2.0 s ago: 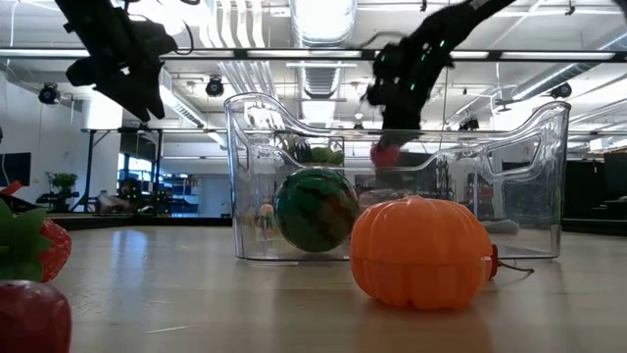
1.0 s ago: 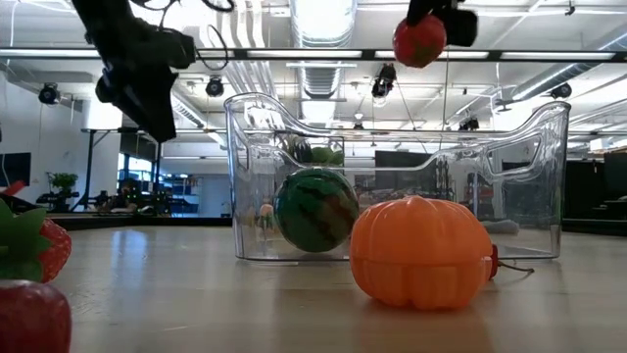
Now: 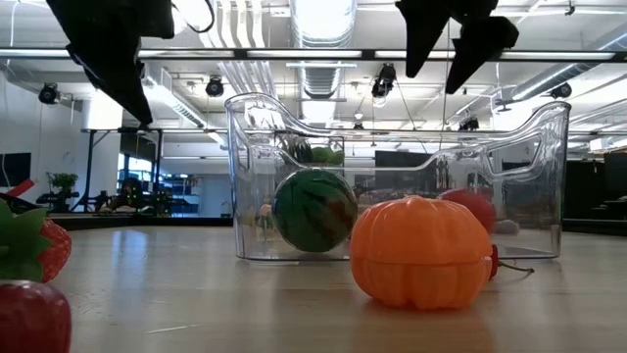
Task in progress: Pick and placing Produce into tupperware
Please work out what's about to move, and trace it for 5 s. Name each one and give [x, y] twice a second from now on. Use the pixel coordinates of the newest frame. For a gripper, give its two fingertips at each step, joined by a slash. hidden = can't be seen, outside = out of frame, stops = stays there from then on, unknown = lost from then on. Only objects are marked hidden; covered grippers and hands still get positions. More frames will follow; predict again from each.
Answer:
red apple: [466, 215] [462, 214] [458, 213] [478, 215] [454, 213] [461, 214] [458, 214] [468, 215] stops
robot's left gripper: [149, 121]/[149, 116] [189, 131]/[198, 125] [233, 149]/[236, 148] [250, 173]/[252, 171] [250, 190]/[249, 191] [247, 173]/[249, 176] [258, 173]/[259, 175] [261, 196]/[258, 198] [261, 209]/[258, 212] [265, 209]/[263, 213] [267, 212]/[265, 216]
robot's right gripper: [411, 78]/[448, 93] [419, 60]/[453, 75] [427, 70]/[454, 82] [432, 76]/[457, 85] [433, 83]/[463, 89] [434, 85]/[464, 89] [436, 85]/[465, 90] stops

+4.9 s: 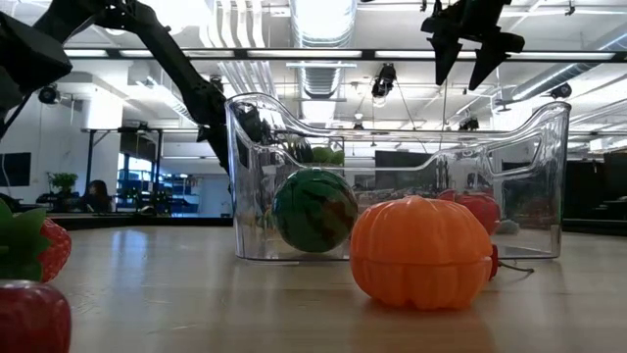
peach: hidden hidden hidden hidden hidden hidden [294, 61] [310, 113] [326, 165] [342, 218] [345, 218]
robot's left gripper: [267, 212]/[265, 216] [266, 211]/[264, 215] [253, 209]/[251, 212] [239, 163]/[240, 163] [252, 75]/[254, 64] outside [292, 79]/[292, 49] [285, 121]/[296, 95] [281, 120]/[300, 81] [240, 57]/[251, 14] [219, 41]/outside
robot's right gripper: [439, 86]/[470, 90] [439, 86]/[470, 90] [439, 86]/[470, 90] [440, 86]/[470, 90] [440, 87]/[466, 90] [445, 90]/[464, 97] [447, 88]/[467, 101] [446, 72]/[471, 88] [441, 72]/[467, 88] [450, 90]/[475, 104] [491, 146]/[512, 155]

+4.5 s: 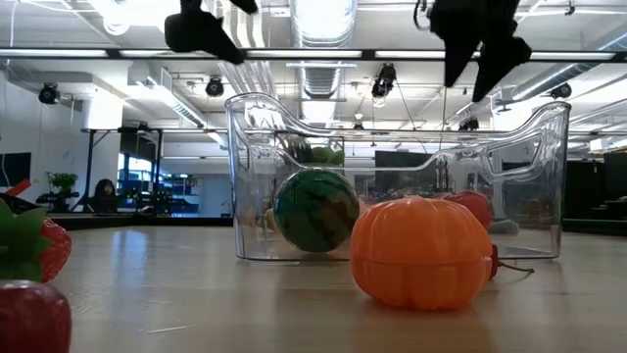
robot's left gripper: [240, 57]/[251, 14] [219, 41]/outside [247, 50]/[267, 8] [233, 59]/[254, 27] [186, 64]/[206, 59] [182, 77]/[197, 83] [186, 84]/[200, 93] stops
robot's right gripper: [450, 90]/[475, 104] [491, 146]/[512, 155] [416, 180]/[438, 187] [384, 205]/[391, 207] [374, 208]/[378, 205] [377, 217]/[376, 213] [376, 229]/[376, 223] [371, 229]/[372, 225] [375, 233]/[376, 229] [374, 230]/[377, 228] [365, 136]/[372, 143]

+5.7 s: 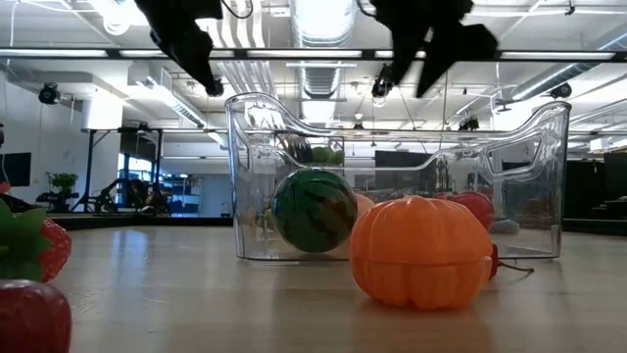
robot's left gripper: [203, 79]/[213, 88] [213, 92]/[223, 100] [215, 113]/[224, 123] [214, 114]/[222, 125] [213, 113]/[221, 124] [213, 113]/[221, 125] [211, 114]/[217, 126] [220, 113]/[224, 125] [232, 119]/[233, 126] [253, 113]/[261, 117] [263, 176]/[265, 174]
robot's right gripper: [398, 88]/[418, 98] [398, 177]/[418, 177] [395, 198]/[426, 200] [384, 218]/[412, 221] [386, 223]/[407, 225] [390, 224]/[404, 225] [369, 170]/[383, 174] [400, 84]/[416, 99] [420, 128]/[451, 138] [408, 97]/[442, 109] [418, 53]/[444, 67]

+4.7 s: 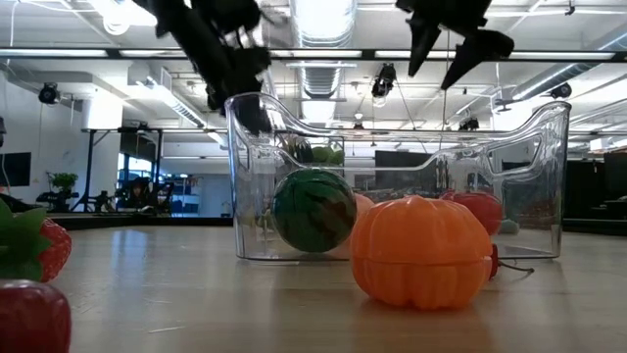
yellow toy pineapple: [271, 221] [271, 221] [271, 221] [271, 221] [271, 221] [271, 221] [277, 166] [284, 98] [291, 30] [292, 86] [296, 163]
robot's left gripper: [257, 137]/[266, 133] [265, 190]/[266, 190] [275, 198]/[279, 201] [277, 216]/[281, 220] [266, 220]/[270, 225] [266, 219]/[271, 223] [275, 200]/[278, 201] [286, 119]/[291, 109] [294, 53]/[298, 18] [291, 140]/[299, 114] [294, 145]/[304, 112]
robot's right gripper: [411, 78]/[442, 90] [425, 55]/[450, 67] [429, 64]/[452, 73] [432, 67]/[455, 75] [432, 67]/[455, 75] [432, 67]/[455, 75] [432, 67]/[454, 75] [432, 68]/[452, 76] [433, 70]/[457, 88] [495, 71]/[531, 90] [567, 95]/[613, 113]

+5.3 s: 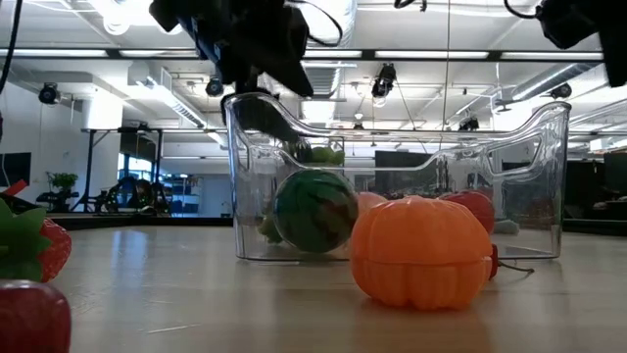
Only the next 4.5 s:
light green oval fruit: hidden hidden hidden hidden hidden hidden [460, 54] [435, 133] [416, 213] [427, 214]
striped toy watermelon: [315, 210] [309, 210] [315, 210] [314, 210] [313, 210] [313, 210] [313, 210] [301, 209] [296, 209] [307, 210]
robot's left gripper: [295, 136]/[306, 96] [290, 67]/[297, 20] [279, 66]/[288, 25] [279, 67]/[289, 26] [279, 67]/[289, 25] [280, 67]/[289, 25] [278, 70]/[287, 29] [277, 70]/[286, 29] [292, 115]/[315, 91] [310, 184]/[335, 172]
robot's right gripper: [624, 90]/outside outside outside outside outside outside [477, 6]/[500, 52] [435, 38]/[469, 82] [464, 28]/[512, 45] [471, 20]/[507, 37]

